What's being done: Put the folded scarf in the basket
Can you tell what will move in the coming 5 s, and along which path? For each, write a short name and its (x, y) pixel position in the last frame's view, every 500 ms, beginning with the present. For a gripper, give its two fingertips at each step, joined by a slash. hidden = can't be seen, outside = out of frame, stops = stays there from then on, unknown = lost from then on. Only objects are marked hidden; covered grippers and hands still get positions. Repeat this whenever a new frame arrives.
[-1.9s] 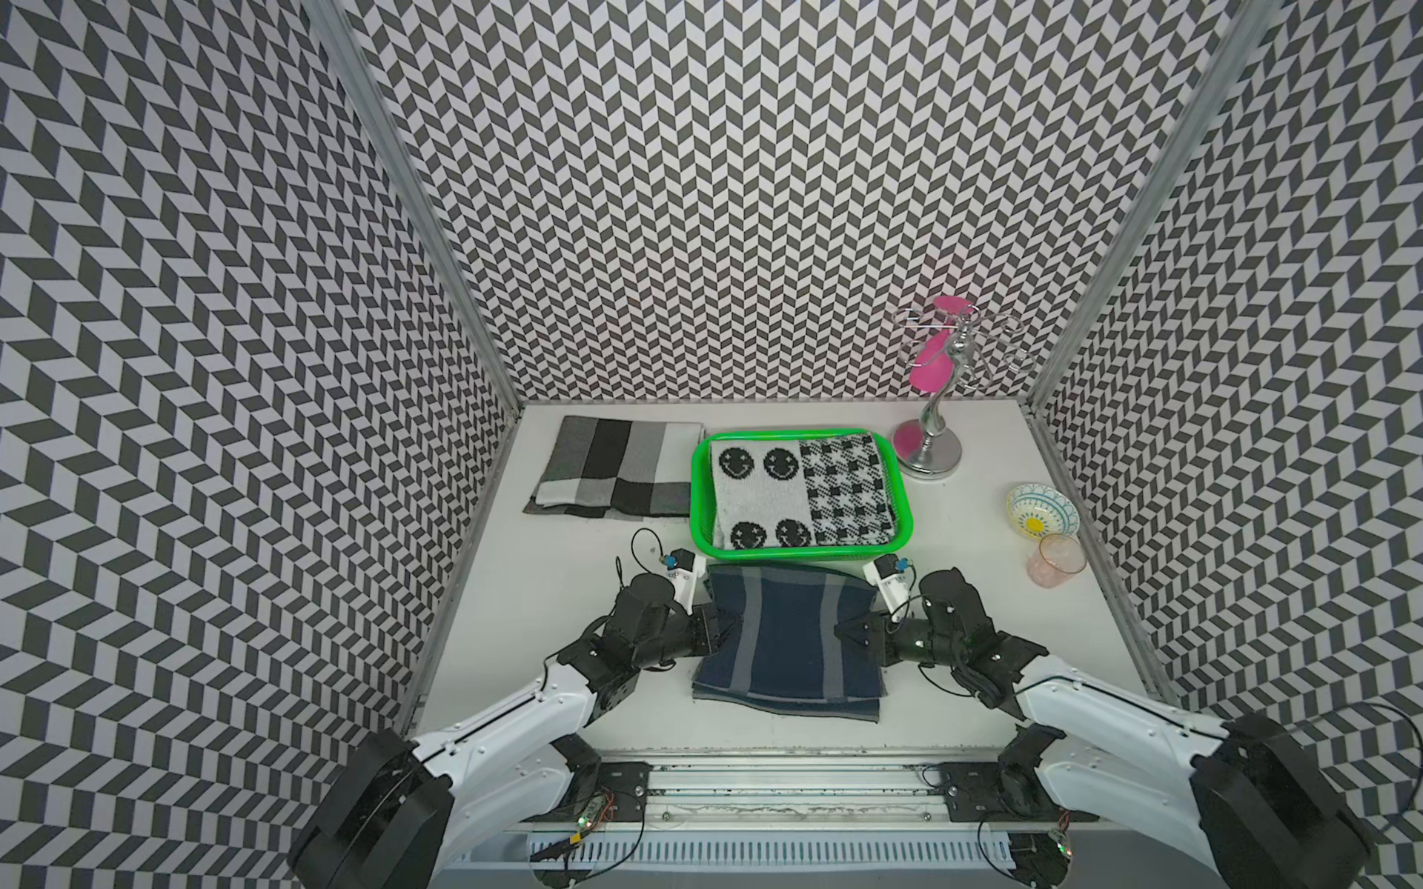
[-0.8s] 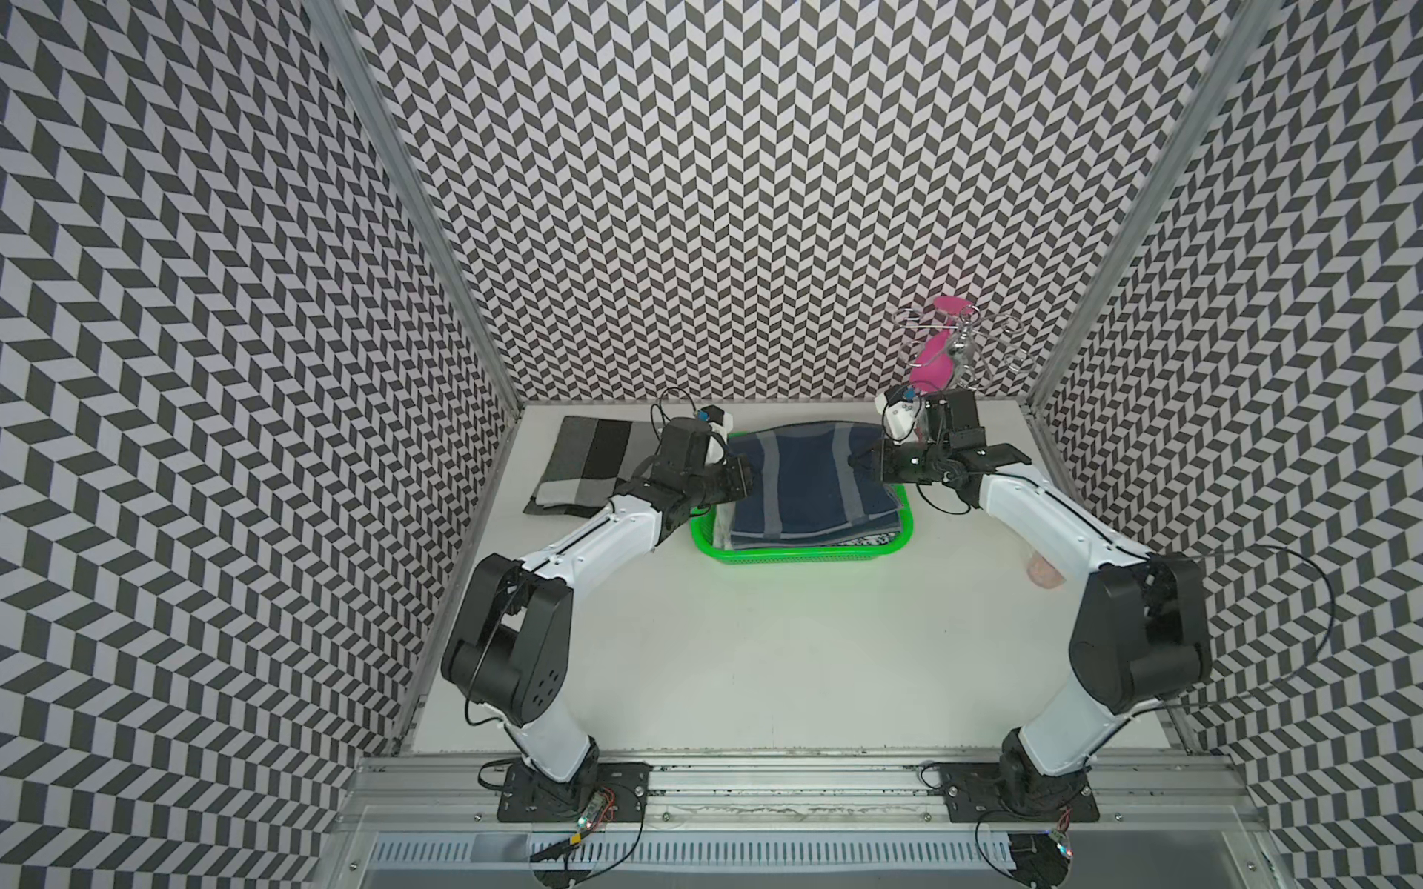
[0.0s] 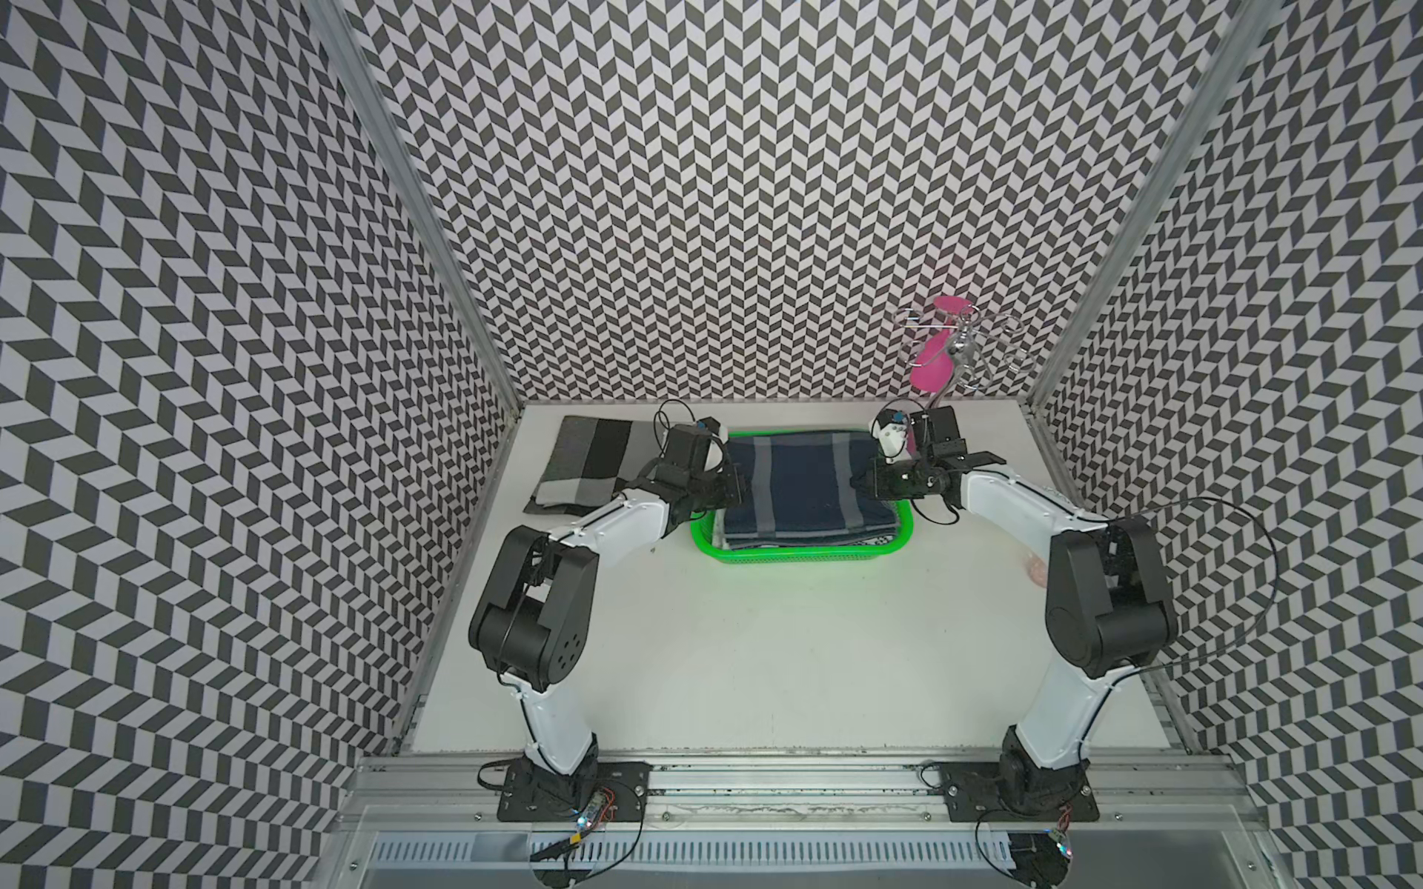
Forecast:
black and grey checked folded scarf: (618, 467) (618, 467) (618, 467) (618, 467) (618, 467) (618, 467) (618, 467) (615, 478) (612, 510) (622, 539) (629, 553)
robot's left gripper: (743, 482)/(747, 482) (732, 483)/(746, 480) (713, 450)/(726, 447) (741, 470)/(751, 468) (704, 459)/(718, 454) (626, 449)/(640, 439) (613, 472)/(628, 463) (619, 488)/(626, 487) (609, 533)/(617, 532) (610, 571)/(623, 571) (631, 518)/(647, 513)
robot's right gripper: (853, 481)/(860, 481) (858, 478)/(883, 479) (871, 435)/(888, 435) (849, 474)/(859, 476) (853, 477)/(864, 478) (857, 463)/(872, 463) (857, 473)/(871, 473) (856, 485)/(870, 484) (847, 517)/(860, 514) (789, 608)/(808, 599) (732, 617)/(758, 607)

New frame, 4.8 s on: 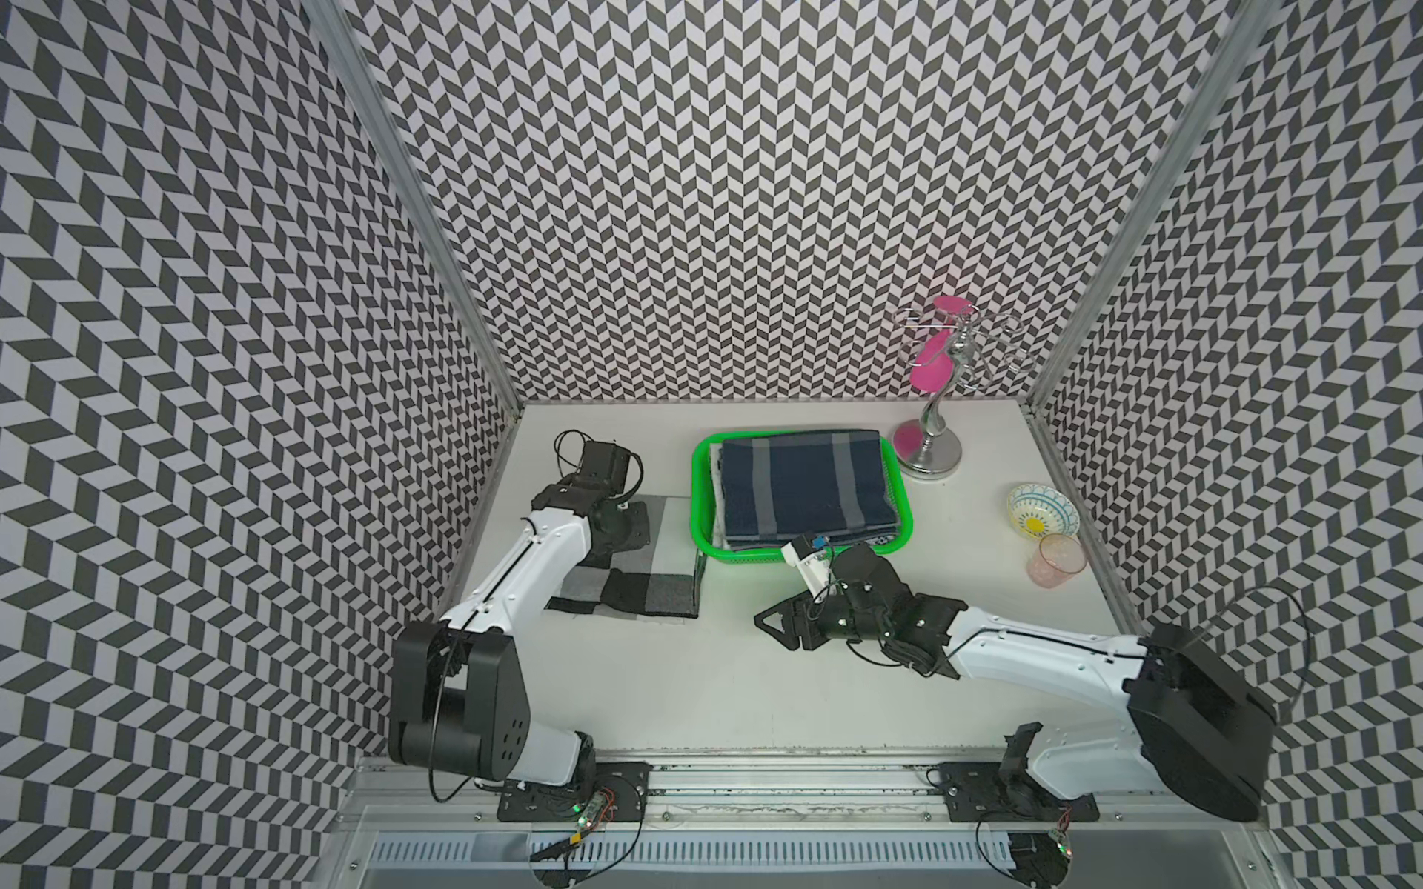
black and grey checked folded scarf: (629, 553) (628, 553) (626, 554) (625, 569) (632, 611) (657, 653) (680, 665) (683, 667) (683, 667) (693, 668) (734, 665)
robot's left gripper: (621, 537)/(636, 534) (624, 509)/(637, 502) (613, 503)/(625, 494) (607, 507)/(618, 498) (606, 516)/(618, 508) (620, 534)/(632, 525) (648, 537)/(660, 530) (649, 540)/(661, 533) (649, 539)/(661, 532) (649, 539)/(661, 531) (664, 547)/(676, 541)
robot's right gripper: (756, 620)/(778, 609) (696, 602)/(722, 593) (675, 605)/(693, 599) (689, 617)/(691, 616) (732, 661)/(734, 661) (750, 693)/(752, 693) (787, 716)/(806, 705) (777, 653)/(805, 641) (759, 656)/(784, 644) (757, 652)/(760, 651) (827, 657)/(830, 656)

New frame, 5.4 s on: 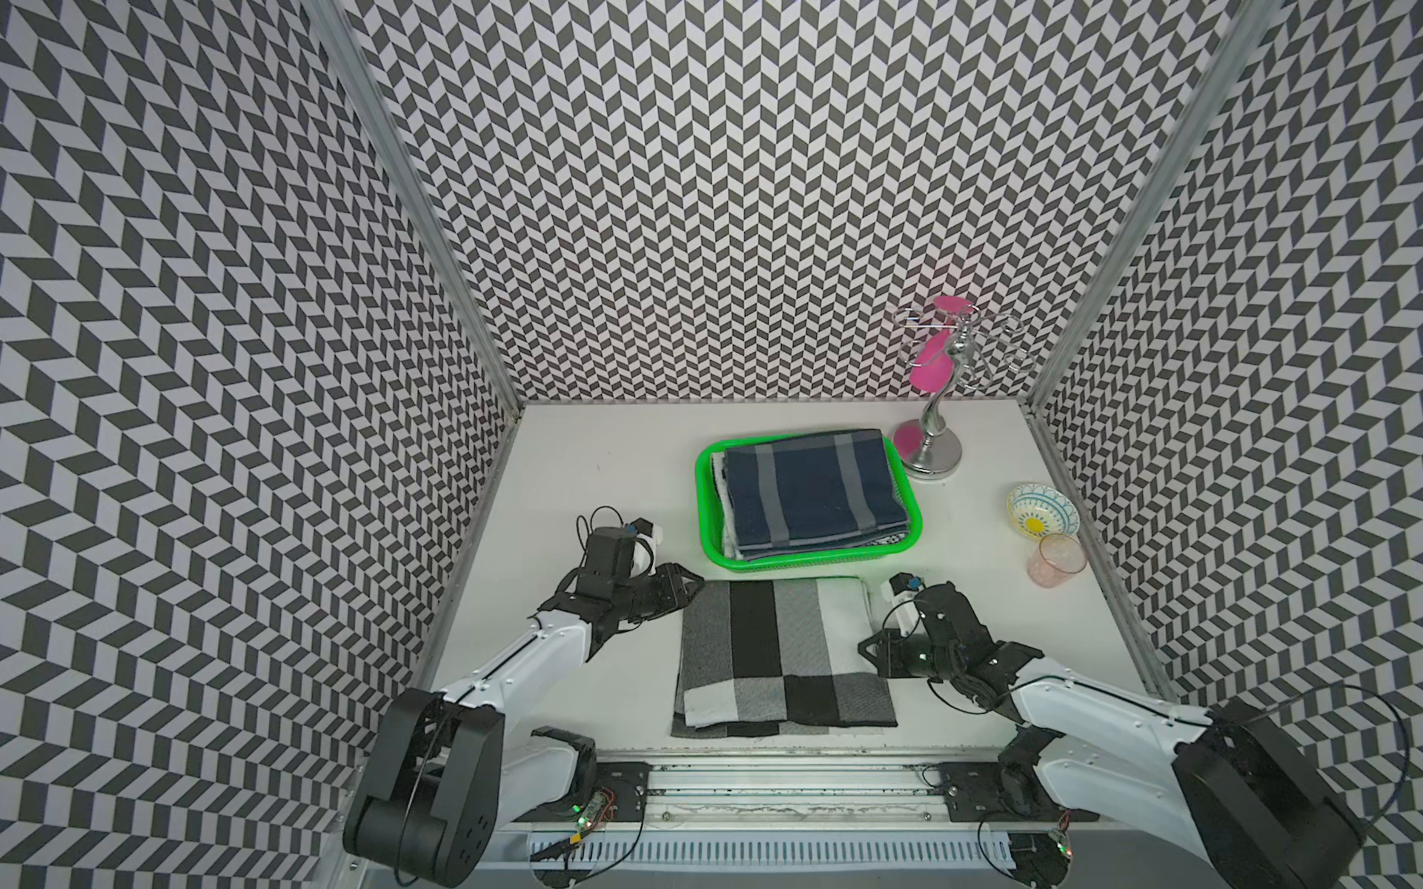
robot's left gripper: (688, 588)/(702, 582) (675, 616)/(694, 607) (678, 640)/(699, 630) (683, 630)/(723, 613) (688, 640)/(710, 632) (703, 639)/(728, 632) (725, 644)/(729, 643) (724, 652)/(727, 651) (718, 646)/(721, 646) (714, 642)/(718, 642) (720, 621)/(724, 621)

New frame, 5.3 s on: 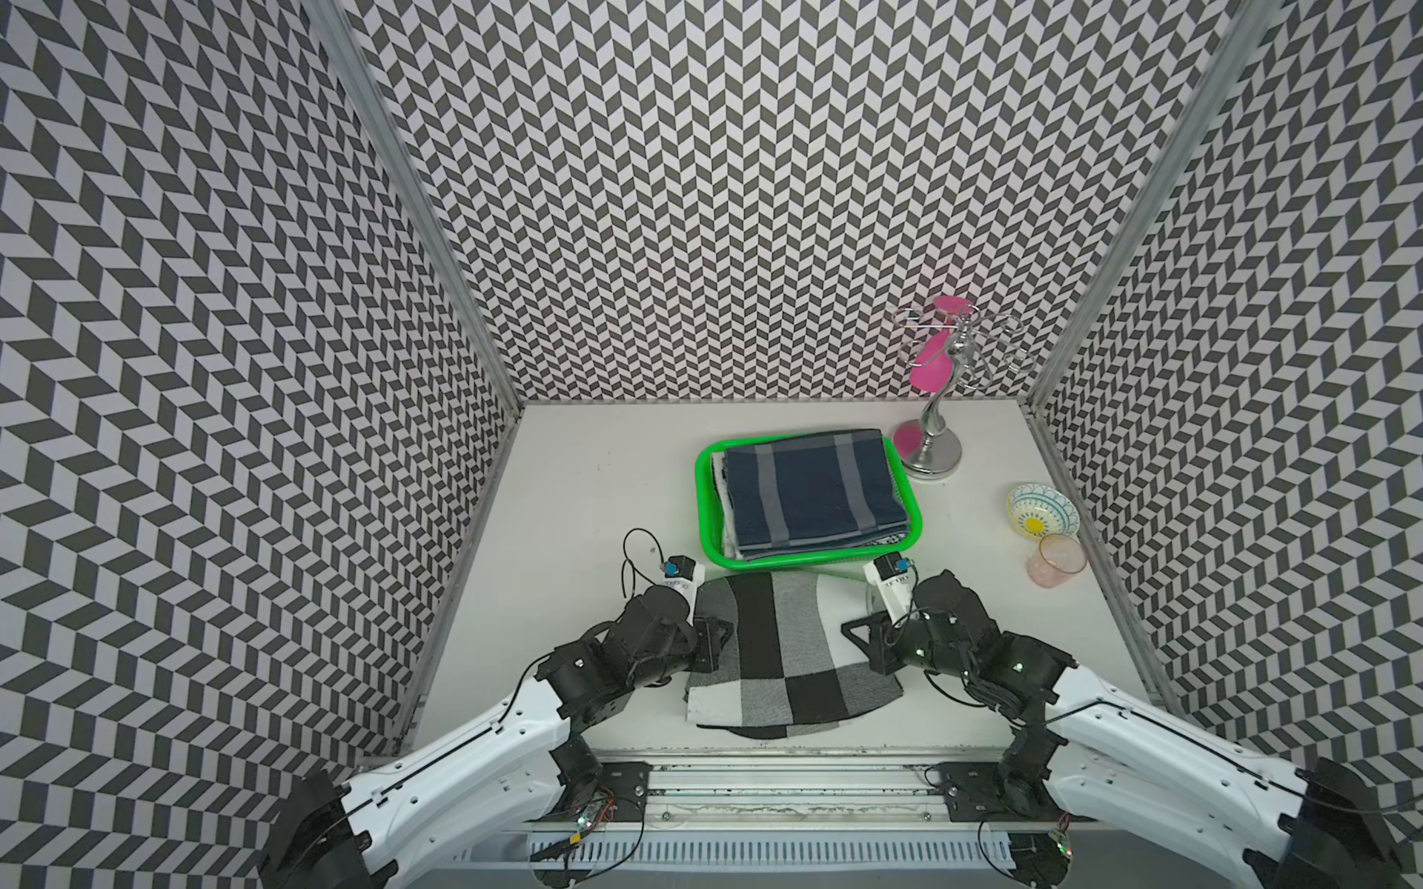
black and grey checked folded scarf: (792, 651) (814, 611) (832, 542) (819, 498) stops
robot's left gripper: (725, 626)/(728, 626) (749, 590)/(753, 591) (771, 526)/(775, 527) (756, 461)/(759, 460) (751, 461)/(754, 460) (743, 464)/(749, 463) (729, 463)/(745, 460) (705, 423)/(723, 418) (743, 444)/(758, 441) (719, 450)/(734, 446) (626, 432)/(673, 423)
robot's right gripper: (845, 627)/(849, 625) (870, 589)/(875, 588) (887, 512)/(892, 512) (869, 459)/(874, 459) (867, 461)/(871, 461) (859, 465)/(881, 464) (874, 462)/(904, 462) (880, 421)/(899, 421) (857, 450)/(869, 450) (858, 454)/(873, 454) (883, 426)/(931, 424)

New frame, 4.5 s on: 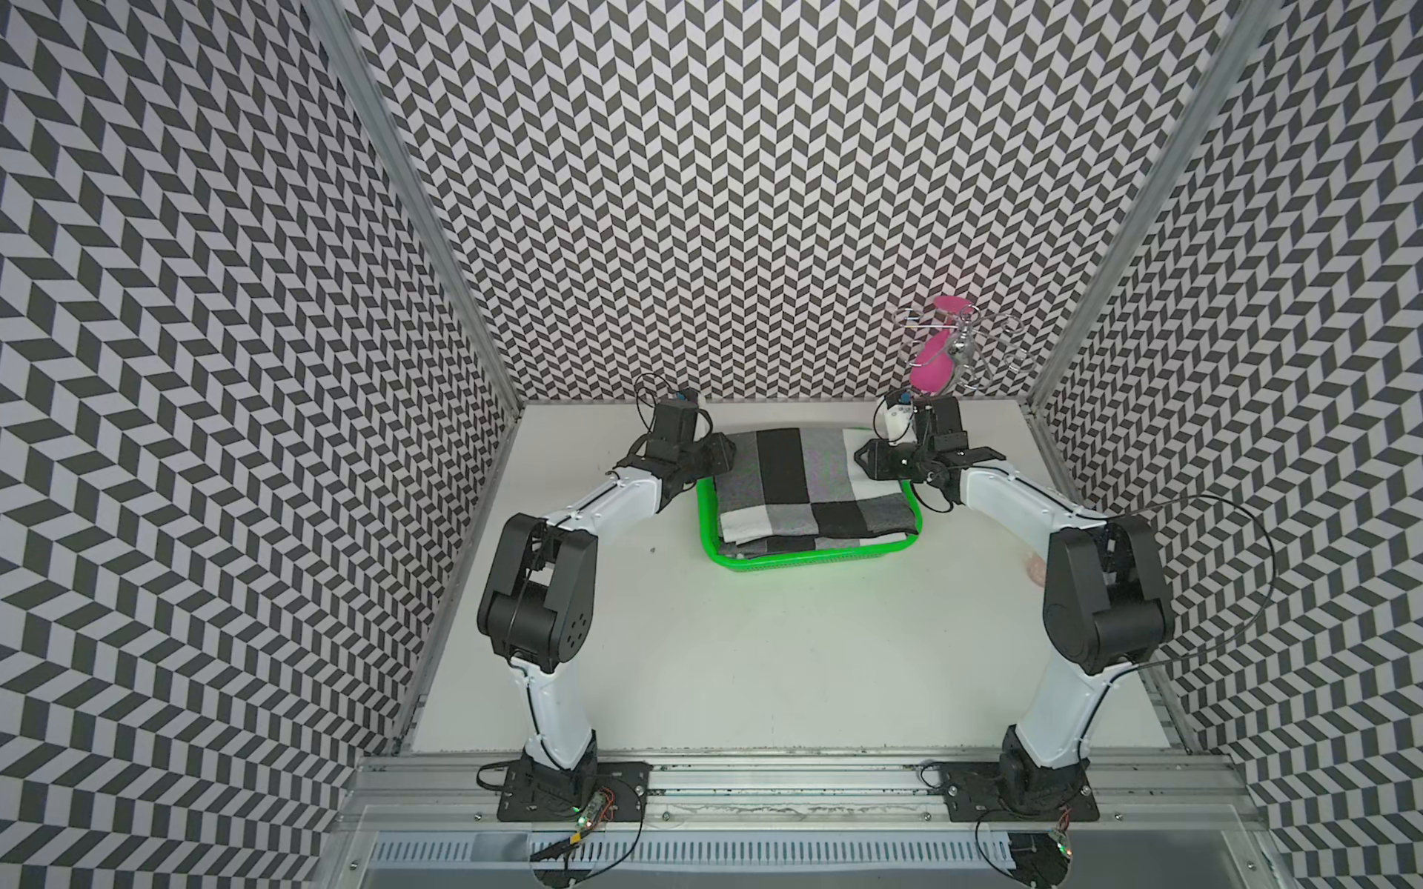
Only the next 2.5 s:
robot's left gripper: (720, 451)/(734, 447) (642, 429)/(682, 421) (583, 509)/(639, 505) (569, 512)/(625, 508) stops
robot's right gripper: (858, 454)/(872, 454) (875, 425)/(923, 422) (937, 508)/(988, 510) (947, 518)/(1001, 519) (928, 506)/(981, 501) (935, 505)/(990, 504)

